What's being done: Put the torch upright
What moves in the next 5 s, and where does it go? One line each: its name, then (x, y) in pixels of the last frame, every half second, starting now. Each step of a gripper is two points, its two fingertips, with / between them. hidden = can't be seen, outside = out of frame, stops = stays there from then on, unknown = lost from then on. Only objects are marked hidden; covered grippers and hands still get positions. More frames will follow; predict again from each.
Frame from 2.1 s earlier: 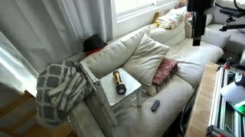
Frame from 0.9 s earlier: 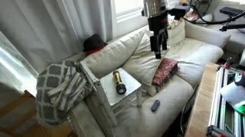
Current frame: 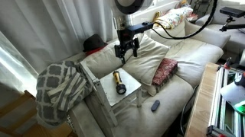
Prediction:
yellow and black torch: (119, 83) (119, 83) (119, 83) (119, 83) (119, 83) (119, 83) (119, 83) (119, 83) (119, 82) (117, 80) (116, 76)
gripper: (135, 57)/(125, 63) (135, 59)/(124, 65) (128, 65)/(117, 70) (125, 72)/(115, 76) (123, 75)/(112, 78) (123, 75)/(113, 79) (122, 77)/(112, 80) (122, 78)/(113, 81) (120, 79)/(115, 81) (114, 78)/(112, 79) (109, 75)/(108, 76)

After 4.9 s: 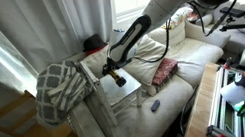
yellow and black torch: (116, 76) (116, 75) (116, 76) (112, 71) (111, 71) (111, 71) (111, 71) (113, 72) (116, 74) stops
gripper: (110, 75)/(108, 76) (108, 74)/(106, 75) (108, 75)/(107, 76) (105, 70)/(104, 71) (101, 68)/(101, 69) (101, 69)/(101, 71) (101, 70)/(100, 71) (102, 69)/(103, 70) (107, 72)/(107, 74) stops

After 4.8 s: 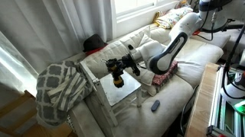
gripper: (105, 72)/(106, 74) (108, 71)/(109, 73) (109, 70)/(109, 72) (108, 68)/(108, 73) (109, 66)/(110, 74) (111, 69)/(112, 74) (114, 70)/(116, 74) (117, 70)/(119, 74) (116, 70)/(121, 77) (120, 66)/(125, 73) (125, 52)/(128, 58)

